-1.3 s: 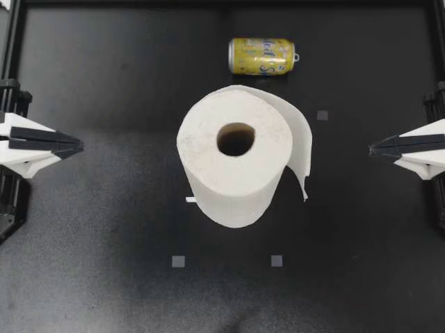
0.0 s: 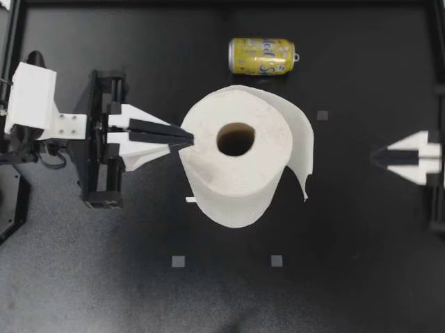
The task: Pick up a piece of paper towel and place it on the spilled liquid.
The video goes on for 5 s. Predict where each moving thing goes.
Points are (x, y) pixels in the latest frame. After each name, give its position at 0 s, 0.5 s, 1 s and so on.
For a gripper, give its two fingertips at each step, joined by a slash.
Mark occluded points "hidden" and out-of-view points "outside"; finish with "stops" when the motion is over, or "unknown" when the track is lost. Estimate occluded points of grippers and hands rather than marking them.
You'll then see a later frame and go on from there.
white paper towel sheet: (292, 135) (292, 135) (292, 135) (292, 135) (295, 135) (298, 136) (313, 139) (328, 142) (350, 143) (340, 126) (337, 89)
robot's left gripper: (177, 135)/(177, 139) (195, 138)/(195, 141) (197, 134)/(197, 137) (200, 134)/(200, 137) (199, 134)/(199, 138) (201, 135)/(201, 138) (201, 135)/(201, 138) (200, 136)/(200, 139) (200, 136)/(200, 139) (201, 135)/(201, 139) (203, 128)/(203, 131)
robot's right gripper: (383, 165)/(383, 159) (374, 204)/(376, 198) (342, 218)/(355, 207) (301, 209)/(348, 176) (292, 175)/(341, 148) (309, 155)/(323, 149) (324, 155)/(324, 155) (355, 154)/(355, 154) (403, 135)/(403, 135) (379, 109)/(379, 109) (371, 65)/(371, 65)

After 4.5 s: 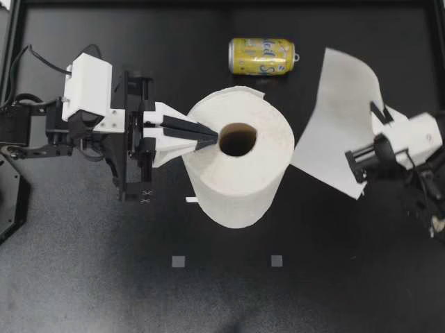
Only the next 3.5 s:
white paper towel sheet: (340, 126) (337, 89) (331, 85) (325, 80) (323, 81) (323, 83) (325, 83) (327, 83)
robot's left gripper: (201, 135)/(201, 139) (203, 128)/(203, 131) (197, 127)/(197, 131) (168, 123)/(168, 127) (164, 122)/(164, 126) (163, 122)/(163, 125) (161, 120)/(161, 124) (157, 124)/(157, 127)
robot's right gripper: (379, 109)/(379, 109) (371, 65)/(371, 65) (355, 58)/(355, 58) (348, 48)/(348, 48) (345, 44)/(349, 42) (334, 40)/(369, 25) (329, 28)/(364, 8) (335, 91)/(341, 75)

